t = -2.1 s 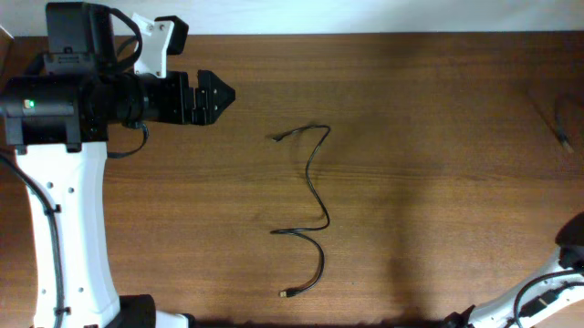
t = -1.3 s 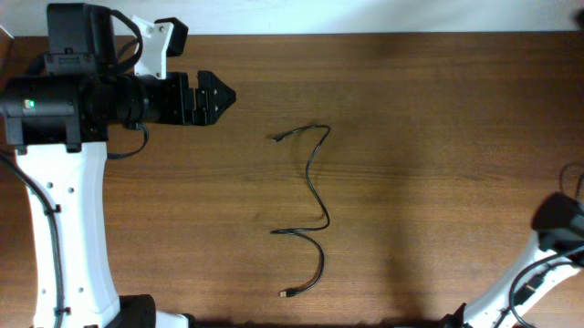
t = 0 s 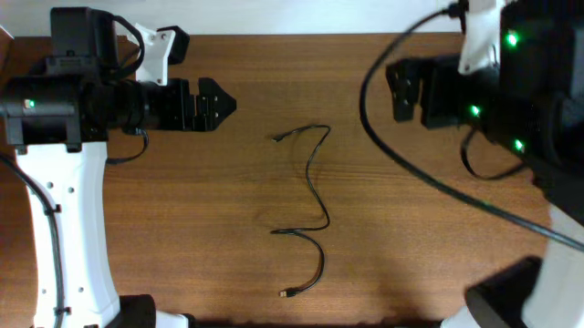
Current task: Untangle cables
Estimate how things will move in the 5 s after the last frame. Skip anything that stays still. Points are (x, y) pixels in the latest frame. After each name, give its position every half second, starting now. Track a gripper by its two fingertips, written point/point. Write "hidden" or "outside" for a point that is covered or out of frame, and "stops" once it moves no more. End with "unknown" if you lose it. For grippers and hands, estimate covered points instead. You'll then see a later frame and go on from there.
black USB cable: (311, 210) (311, 210) (311, 210) (311, 210) (311, 210) (317, 198) (330, 165) (343, 133) (420, 102) (566, 178) (561, 221)
robot's left gripper: (191, 104)/(236, 104) (185, 102)/(232, 102) (207, 133)/(253, 135) (242, 131)/(287, 148) (190, 120)/(241, 115) (185, 122)/(233, 108) (203, 115)/(247, 101) (209, 116)/(252, 102) stops
robot's right gripper: (391, 74)/(460, 64) (379, 153)/(438, 140) (328, 157)/(373, 148) (315, 146)/(350, 141) (294, 133)/(326, 136) (291, 139)/(313, 141) (300, 142)/(300, 142) (301, 87)/(301, 87) (478, 6)/(478, 7) outside outside

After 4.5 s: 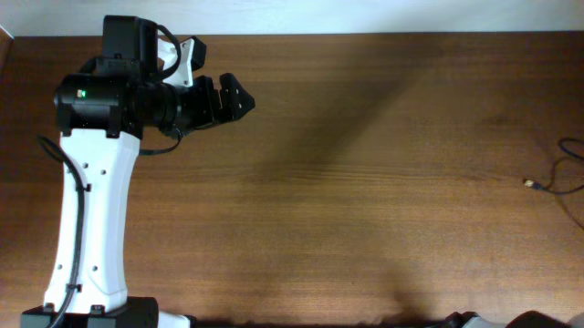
black USB cable: (566, 178) (561, 221) (564, 217) (567, 212) hidden hidden hidden hidden hidden hidden hidden
robot's left gripper: (213, 116)/(255, 102) (213, 116)/(255, 102) (246, 66)/(286, 78) (237, 86)/(276, 94) (189, 105)/(245, 132) (134, 138)/(205, 163) (134, 132)/(205, 156) (155, 226)/(215, 237) (126, 167)/(196, 186) (133, 155)/(207, 182) (136, 167)/(206, 185)
robot's right gripper: outside outside outside (511, 36)/(554, 40) (495, 143)/(561, 132) (479, 170)/(543, 158) stops

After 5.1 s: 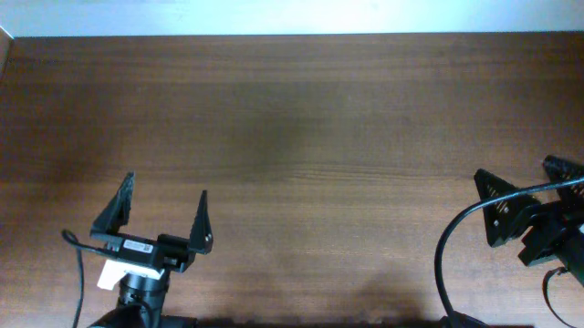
robot's left gripper: (134, 173)/(203, 188) (125, 188)/(184, 184) (141, 197)/(193, 192) (147, 200)/(198, 197) stops
robot's right gripper: (478, 171)/(543, 158) (478, 171)/(542, 158) (478, 171)/(543, 158) (478, 171)/(543, 158) (478, 171)/(543, 158) (479, 170)/(544, 158) (480, 146)/(550, 130) (450, 124)/(518, 103) (426, 117)/(486, 97) (436, 115)/(498, 104) (426, 165)/(478, 154)

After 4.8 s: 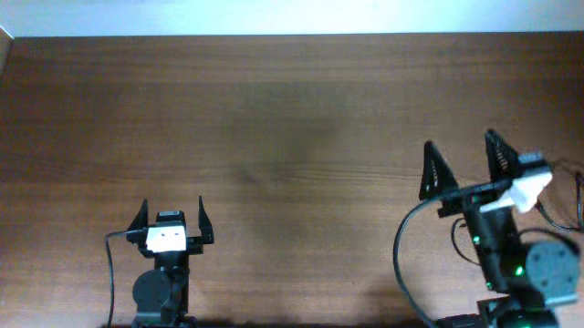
robot's right gripper: (429, 142)/(485, 132) (438, 175)/(488, 172) (448, 183)/(501, 187) (434, 187)/(487, 188) (426, 196)/(475, 196) (430, 197)/(479, 199) (430, 197)/(478, 199) (419, 199)/(467, 198) stops

